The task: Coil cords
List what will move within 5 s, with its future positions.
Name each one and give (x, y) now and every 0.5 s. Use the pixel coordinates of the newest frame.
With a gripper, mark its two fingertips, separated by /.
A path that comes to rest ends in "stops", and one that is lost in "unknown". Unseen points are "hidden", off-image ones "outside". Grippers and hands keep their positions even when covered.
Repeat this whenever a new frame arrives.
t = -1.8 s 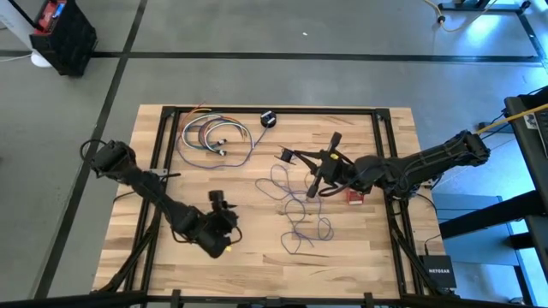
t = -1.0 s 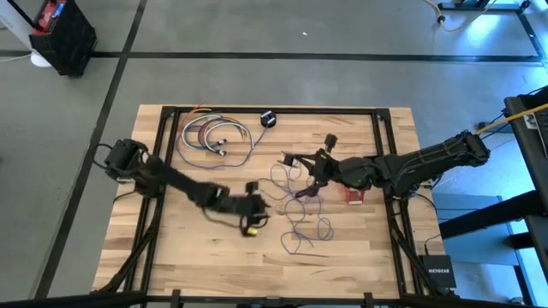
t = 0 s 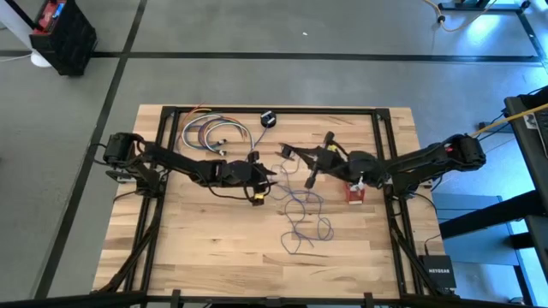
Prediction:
robot's left gripper: (277, 174)/(278, 181) (280, 166)/(281, 174) (281, 151)/(283, 158) (277, 151)/(279, 158) (282, 157)/(284, 164) (284, 156)/(286, 163) (282, 151)/(283, 153) (268, 134)/(268, 134) (275, 156)/(276, 161) (280, 151)/(283, 158) (279, 148)/(279, 148)

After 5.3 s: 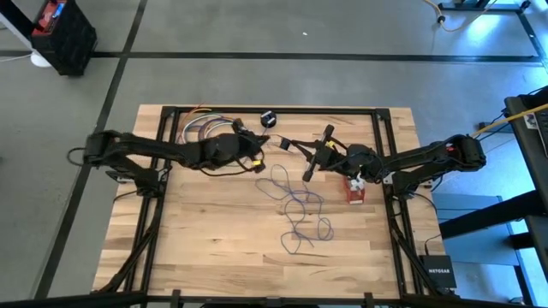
robot's left gripper: (269, 136)/(269, 136) (268, 136)/(268, 137) (286, 151)/(286, 151) (299, 163)/(299, 163) (288, 159)/(289, 160) (282, 160)/(283, 161) (283, 160)/(285, 169) (281, 162)/(283, 171) (285, 157)/(287, 164) (281, 156)/(281, 156) (268, 143)/(268, 143)

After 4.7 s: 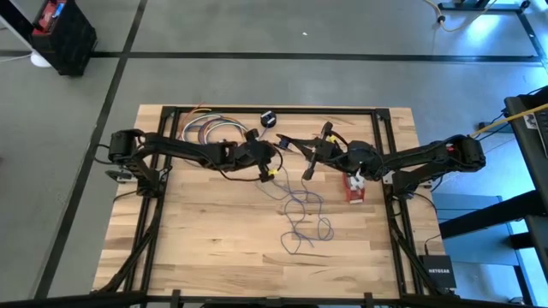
robot's left gripper: (275, 151)/(275, 151) (265, 140)/(265, 140) (270, 140)/(270, 141) (291, 150)/(291, 150) (296, 158)/(296, 159) (288, 154)/(289, 160) (282, 163)/(284, 171) (287, 155)/(290, 163) (288, 158)/(288, 159) (269, 143)/(269, 143) (253, 122)/(253, 122)

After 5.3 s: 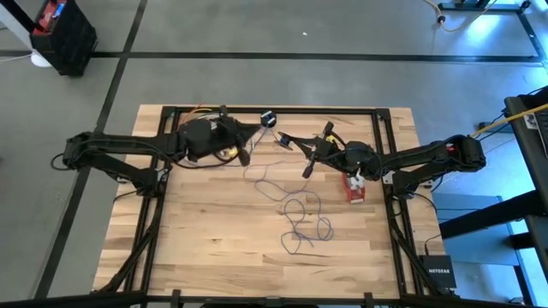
robot's left gripper: (262, 127)/(262, 127) (275, 149)/(275, 149) (288, 152)/(288, 152) (295, 158)/(295, 158) (283, 156)/(283, 157) (277, 155)/(278, 159) (278, 159)/(279, 168) (287, 154)/(288, 163) (284, 149)/(286, 158) (289, 153)/(289, 156) (280, 146)/(280, 146)

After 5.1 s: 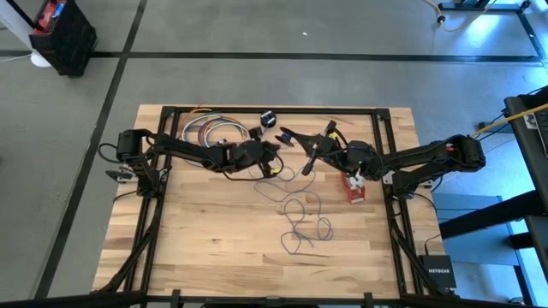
robot's left gripper: (280, 146)/(280, 146) (273, 137)/(273, 137) (259, 117)/(259, 117) (264, 121)/(264, 121) (271, 131)/(271, 131) (289, 145)/(289, 145) (300, 155)/(300, 155) (303, 153)/(303, 153) (299, 153)/(299, 153) (288, 159)/(288, 159) (278, 162)/(278, 162)

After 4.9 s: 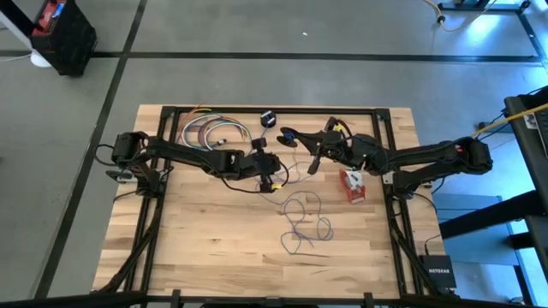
small black cord spool: (289, 137) (289, 138) (289, 138) (289, 138) (289, 138) (289, 138) (289, 141) (289, 145) (288, 147) (283, 145) (277, 143)
robot's left gripper: (279, 162)/(279, 162) (285, 169)/(286, 175) (289, 153)/(290, 161) (298, 157)/(299, 165) (298, 159)/(298, 160) (288, 152)/(288, 152) (279, 148)/(279, 148) (276, 145)/(276, 145) (274, 145)/(275, 145) (279, 149)/(279, 149) (286, 154)/(287, 154)
robot's right gripper: (295, 135)/(296, 134) (296, 136)/(296, 135) (296, 135)/(296, 135) (296, 135)/(296, 135) (296, 135)/(296, 135) (296, 137)/(296, 136) (295, 140)/(295, 139) (295, 143)/(295, 142) (294, 146)/(294, 145) (291, 142)/(292, 141) (282, 143)/(283, 142)

